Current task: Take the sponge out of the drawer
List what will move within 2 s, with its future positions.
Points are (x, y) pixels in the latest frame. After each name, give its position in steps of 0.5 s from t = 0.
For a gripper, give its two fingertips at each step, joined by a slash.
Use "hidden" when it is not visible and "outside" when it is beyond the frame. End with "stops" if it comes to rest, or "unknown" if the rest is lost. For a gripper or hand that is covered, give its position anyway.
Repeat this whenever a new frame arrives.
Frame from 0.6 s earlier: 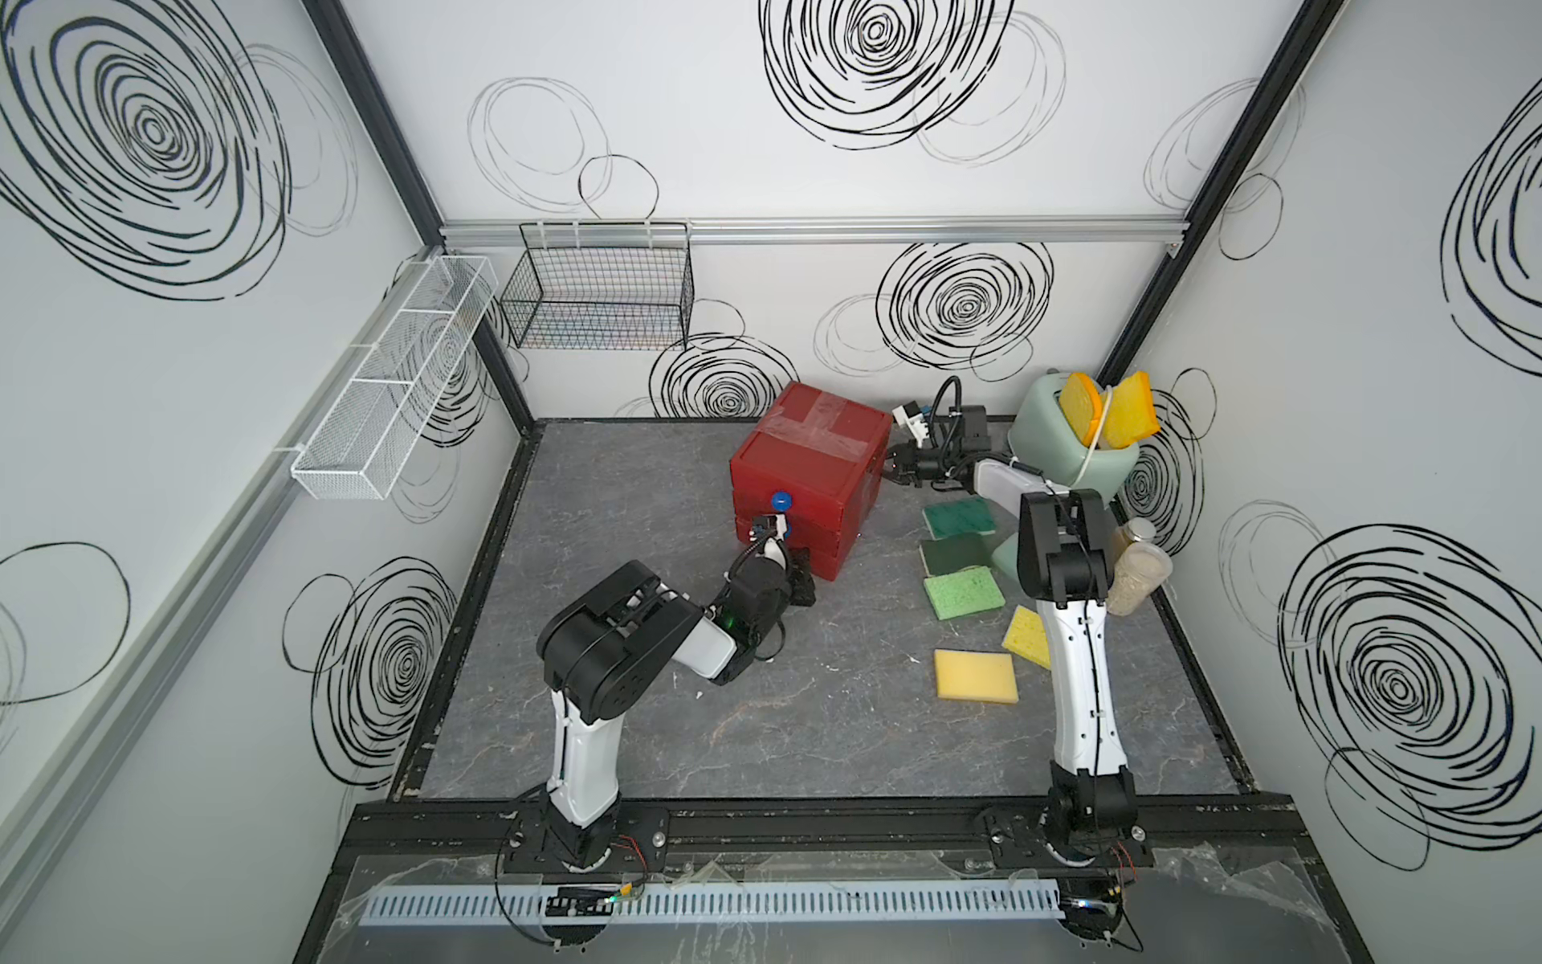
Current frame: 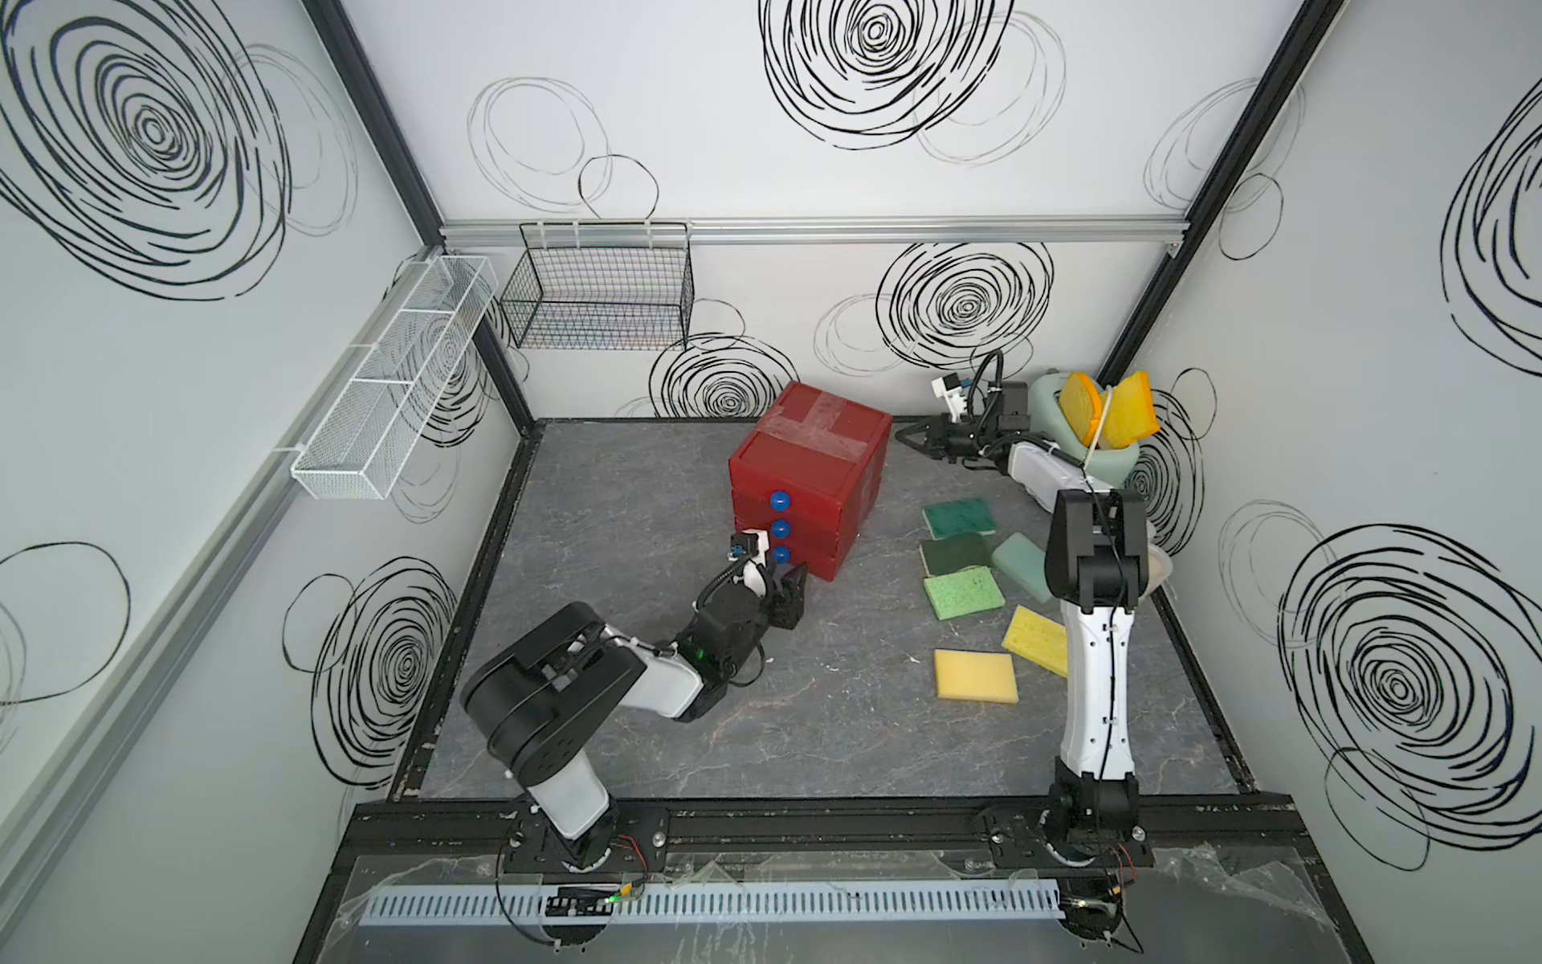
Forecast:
left gripper: (802, 569)/(752, 552) (711, 536)/(636, 538) (642, 545)/(575, 549) (661, 545)/(591, 547) (670, 545)/(600, 547)
right gripper: (894, 431)/(899, 439) (941, 442)/(961, 472) (989, 555)/(997, 596) (979, 563)/(1025, 566) (985, 552)/(1034, 559)

